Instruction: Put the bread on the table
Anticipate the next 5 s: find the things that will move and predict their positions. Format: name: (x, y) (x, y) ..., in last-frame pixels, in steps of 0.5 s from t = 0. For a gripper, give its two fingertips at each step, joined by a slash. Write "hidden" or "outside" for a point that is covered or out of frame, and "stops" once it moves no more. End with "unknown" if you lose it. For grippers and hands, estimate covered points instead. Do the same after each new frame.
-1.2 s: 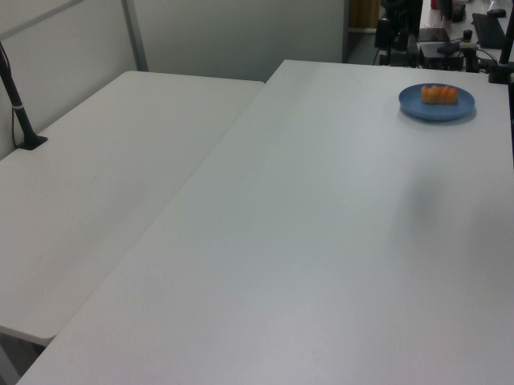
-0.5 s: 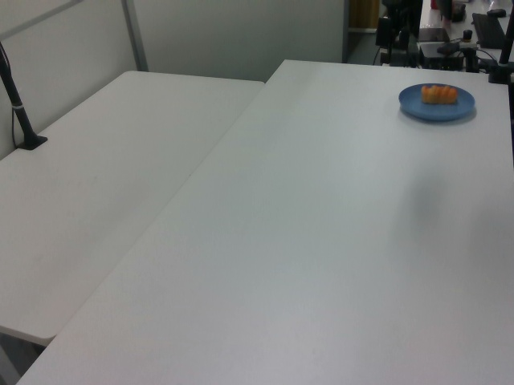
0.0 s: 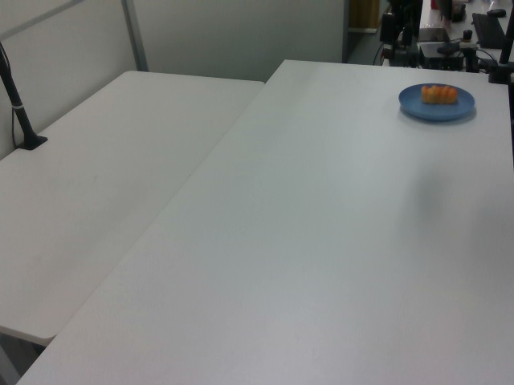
orange bread loaf: (439, 95) (439, 95) (439, 95) (439, 95) (439, 95) (439, 95) (439, 95) (439, 95) (439, 93) (435, 75) (430, 54)
gripper: (405, 46)/(389, 60) (420, 32)/(407, 44) (432, 26)/(420, 38) (430, 47)/(419, 61) (423, 69)/(412, 84) (429, 78)/(423, 92) (438, 80)/(435, 95) (434, 87)/(432, 101) (432, 94)/(432, 96) (429, 75)/(429, 77) (423, 54)/(422, 56)

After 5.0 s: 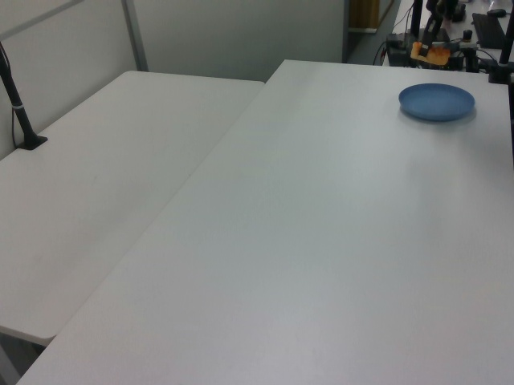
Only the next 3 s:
orange bread loaf: (430, 54) (409, 71) (397, 131) (396, 182) (398, 198) stops
gripper: (423, 55)/(422, 56) (403, 67)/(402, 68) (390, 128)/(389, 130) (391, 192)/(389, 196) (394, 187)/(389, 205) (390, 161)/(380, 186) (394, 90)/(378, 107)

